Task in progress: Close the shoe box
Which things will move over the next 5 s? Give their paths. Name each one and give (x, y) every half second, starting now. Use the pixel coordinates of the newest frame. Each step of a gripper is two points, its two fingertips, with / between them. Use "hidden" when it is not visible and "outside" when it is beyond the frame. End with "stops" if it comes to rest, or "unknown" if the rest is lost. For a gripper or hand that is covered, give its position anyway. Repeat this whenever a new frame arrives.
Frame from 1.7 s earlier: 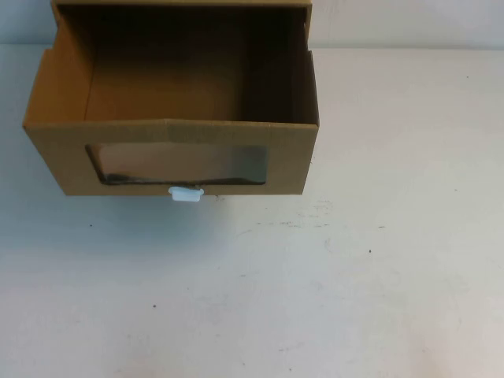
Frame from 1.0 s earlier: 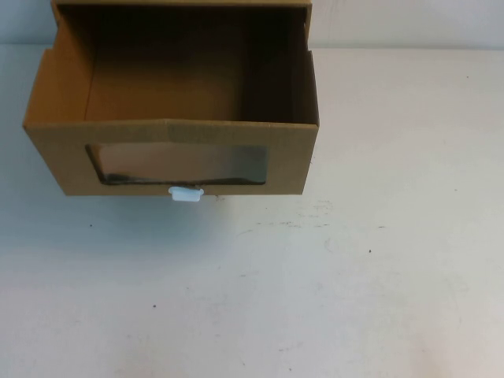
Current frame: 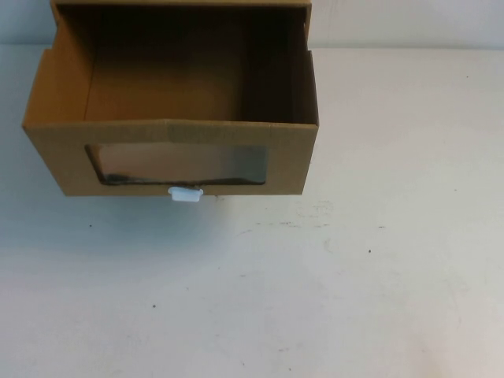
brown cardboard shoe box drawer with window: (175, 106) (175, 106) (175, 106) (175, 106) (175, 106) (175, 106) (175, 106) (175, 106) (176, 106) (175, 102) (175, 84)
right gripper: outside outside outside outside outside (388, 273)/(388, 242) (202, 266)/(216, 190) (156, 234)/(182, 164) (162, 195)/(184, 130) (153, 197)/(174, 139) (163, 140)/(187, 97)

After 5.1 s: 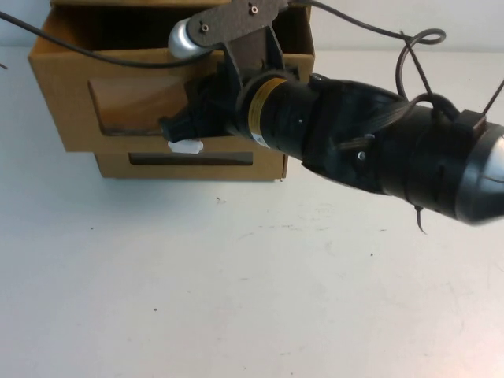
brown cardboard shoe box drawer with window: (175, 80) (176, 78) (177, 75) (180, 67) (182, 60) (182, 51) stops
left gripper: outside outside (123, 2)/(148, 1) (122, 1)/(147, 0) outside outside (31, 22)/(31, 3) outside (6, 316)/(2, 309) stops
right gripper: (165, 129)/(189, 88) (167, 114)/(190, 74) (170, 99)/(191, 59) (169, 82)/(189, 41) (175, 72)/(197, 31) (206, 47)/(235, 9) (439, 207)/(417, 156) outside (481, 340)/(486, 317) (476, 339)/(482, 317) outside

